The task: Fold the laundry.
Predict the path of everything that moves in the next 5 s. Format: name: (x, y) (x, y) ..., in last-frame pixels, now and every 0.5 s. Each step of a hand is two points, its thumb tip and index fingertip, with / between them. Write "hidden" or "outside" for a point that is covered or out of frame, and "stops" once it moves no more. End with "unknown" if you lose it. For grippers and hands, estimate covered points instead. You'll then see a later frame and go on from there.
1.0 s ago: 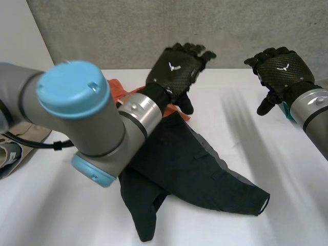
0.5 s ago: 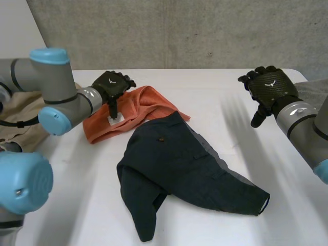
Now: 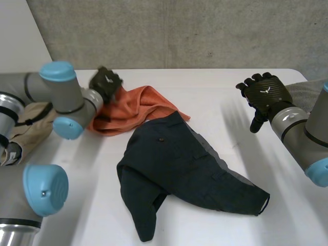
orange towel: (132, 111) (59, 72) (55, 100) (54, 112) stops
dark navy shorts: (178, 172) (178, 172) (178, 172) (178, 172) (173, 125) (166, 47) (166, 101) (167, 136) (167, 136) (174, 116) (174, 155)
left robot hand: (113, 100)/(121, 85) outside (57, 92)/(67, 54) (89, 139)/(101, 96) outside outside (152, 161)/(165, 113) (135, 148)/(151, 106) (116, 143)/(125, 130) (107, 88)/(120, 76) (118, 157)/(134, 141)
right robot hand: (253, 131)/(237, 87) (250, 130)/(233, 86) (252, 126)/(235, 80) (233, 136)/(214, 91) (222, 108)/(205, 72) (223, 46)/(216, 27) (228, 116)/(213, 89) (226, 139)/(207, 108) (211, 136)/(198, 123) (252, 96)/(241, 90) (227, 145)/(218, 133)

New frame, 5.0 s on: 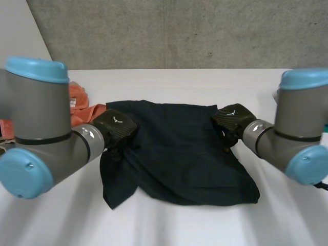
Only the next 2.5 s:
dark navy shorts: (174, 155) (172, 156) (172, 156) (169, 126) (184, 103) (184, 26)
left robot hand: (118, 157)/(134, 141) (102, 178)/(133, 136) (102, 177)/(117, 160) (87, 119)/(101, 103) (104, 81)/(115, 71) outside
right robot hand: (227, 145)/(218, 133) (255, 180)/(239, 134) (242, 209)/(232, 187) (284, 122)/(272, 105) (266, 82)/(255, 73) outside

